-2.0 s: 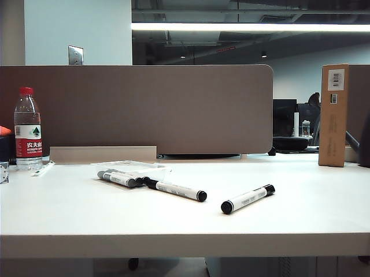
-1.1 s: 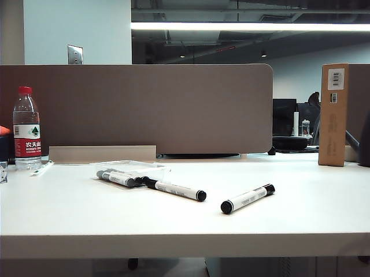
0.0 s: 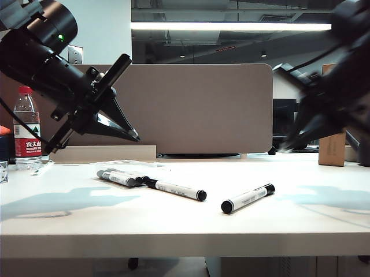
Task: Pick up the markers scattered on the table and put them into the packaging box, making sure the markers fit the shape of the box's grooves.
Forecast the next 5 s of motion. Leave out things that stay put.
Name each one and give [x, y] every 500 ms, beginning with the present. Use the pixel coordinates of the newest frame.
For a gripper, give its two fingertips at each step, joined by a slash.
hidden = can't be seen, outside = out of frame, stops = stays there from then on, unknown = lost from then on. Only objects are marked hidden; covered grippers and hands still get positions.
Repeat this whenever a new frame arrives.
white marker with black cap: [248, 199] [248, 199] [249, 199] [260, 201] [236, 166] [191, 129] [158, 143] [140, 139] [138, 152] [146, 157] [143, 169]
clear plastic marker box: [131, 173] [131, 173] [131, 173] [131, 173] [131, 173] [129, 173] [123, 172] [121, 172] [121, 172] [127, 172] [132, 172]
robot's left gripper: [138, 141]/[138, 141] [129, 161]/[129, 161] [124, 168]/[124, 168] [122, 170]/[122, 170] [117, 176]/[117, 176] [110, 183]/[110, 183] [90, 199]/[90, 199] [83, 204]/[83, 204] stops
robot's right gripper: [282, 149]/[283, 150] [245, 177]/[268, 184] [245, 190]/[268, 197] [250, 194]/[259, 197] [237, 168]/[240, 170] [167, 111]/[169, 113] [139, 133]/[141, 135] [130, 118]/[132, 120] [127, 132]/[129, 133] [134, 139]/[137, 140] [129, 139]/[143, 144]

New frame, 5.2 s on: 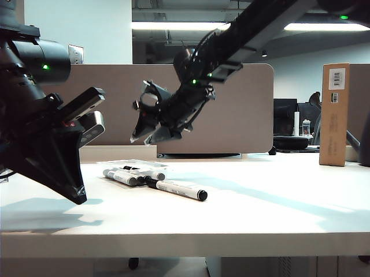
white marker with black cap: [176, 190] [176, 190] [176, 190] [177, 190] [174, 189] [182, 188] [187, 187] [187, 187] [187, 187] [185, 184] [167, 136]
robot's left gripper: [82, 204]/[82, 204] [67, 212]/[67, 212] [72, 208]/[72, 208] [87, 181]/[87, 181] [92, 136]/[92, 136] [89, 135]/[89, 135] [86, 129]/[86, 129] [86, 129]/[86, 129] [84, 129]/[84, 129] [83, 127]/[83, 127] [79, 124]/[79, 124]
robot's right gripper: [130, 136]/[144, 141] [166, 128]/[182, 133] [179, 171]/[196, 175] [168, 187]/[186, 185] [174, 192]/[180, 191] [176, 190]/[177, 190] [179, 169]/[188, 168] [180, 174]/[199, 171] [178, 193]/[197, 189] [188, 191]/[192, 190] [167, 136]/[171, 136]

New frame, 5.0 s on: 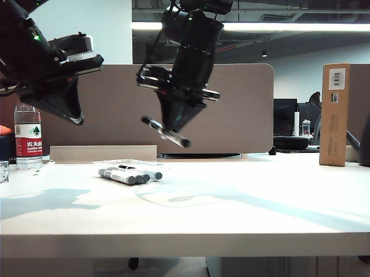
white marker with black cap: [166, 132] [138, 131] [136, 150] [134, 170] stops
robot's left gripper: [79, 123]/[79, 123] [71, 110]/[71, 110] [66, 93]/[66, 93] [63, 95]/[63, 95] [35, 44]/[35, 44] outside outside outside outside outside outside
robot's right gripper: [164, 133]/[168, 134] [133, 139]/[136, 139] [126, 144]/[144, 146] [129, 146]/[148, 147] [149, 83]/[150, 83] outside outside outside stops

